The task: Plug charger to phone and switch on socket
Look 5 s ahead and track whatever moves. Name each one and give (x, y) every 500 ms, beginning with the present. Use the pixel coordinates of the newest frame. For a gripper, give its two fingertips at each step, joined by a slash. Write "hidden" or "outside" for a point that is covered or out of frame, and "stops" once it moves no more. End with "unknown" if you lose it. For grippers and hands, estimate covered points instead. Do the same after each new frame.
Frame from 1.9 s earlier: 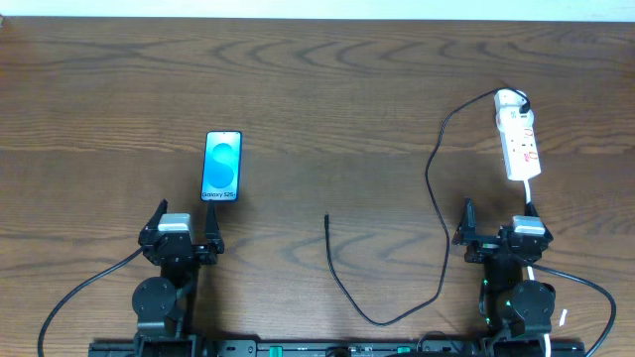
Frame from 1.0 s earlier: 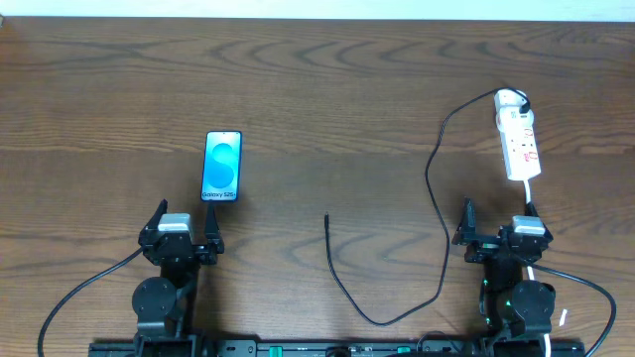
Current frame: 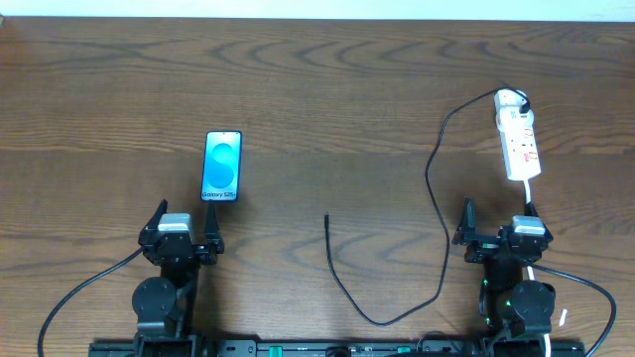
robot's left gripper: (163, 205)/(207, 206) (163, 205)/(207, 206) (163, 205)/(207, 206) (163, 204)/(207, 206) (158, 202)/(203, 203) (154, 184)/(200, 185) (155, 148)/(201, 151) (160, 140)/(204, 143) (162, 135)/(205, 138) (156, 133)/(198, 134) (158, 134)/(198, 132)

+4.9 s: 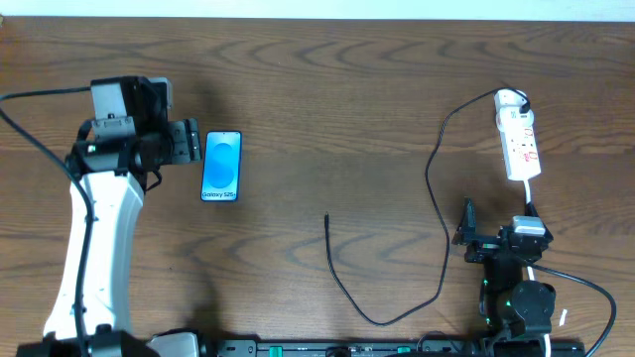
robot's left gripper: (156, 133)/(197, 132) (161, 133)/(200, 131) (163, 132)/(202, 129) (166, 133)/(205, 130) (181, 137)/(218, 136) (194, 147)/(229, 147) (208, 142)/(215, 142) (190, 140)/(233, 140) stops

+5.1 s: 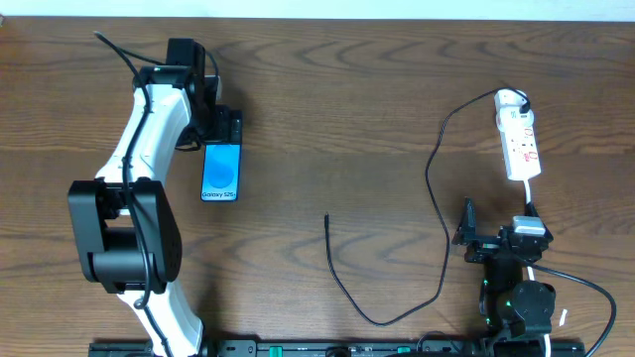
robot's left gripper: (194, 138)/(238, 138) (196, 143)/(239, 143) (197, 148)/(240, 148) (201, 159)/(242, 159) (201, 161)/(242, 162) (201, 162)/(243, 163) (201, 168)/(241, 169) stops

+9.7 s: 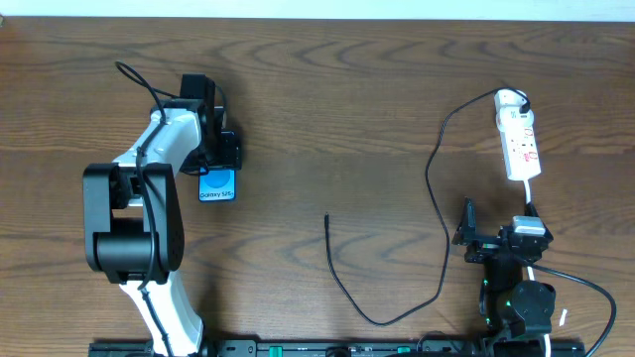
blue-screen smartphone: (217, 166) (217, 166) (217, 166) (217, 166) (217, 166) (218, 164) (236, 152) (253, 140) (270, 128) (289, 113) (295, 112)
robot's left gripper: (204, 166)/(237, 166) (205, 166)/(235, 166) (205, 166)/(235, 166) (205, 166)/(235, 166) (205, 165)/(235, 165) (205, 164)/(236, 164) (205, 159)/(236, 159) (210, 153)/(241, 151) (261, 133)/(283, 120) (291, 122)/(298, 94) (296, 126)/(299, 91)

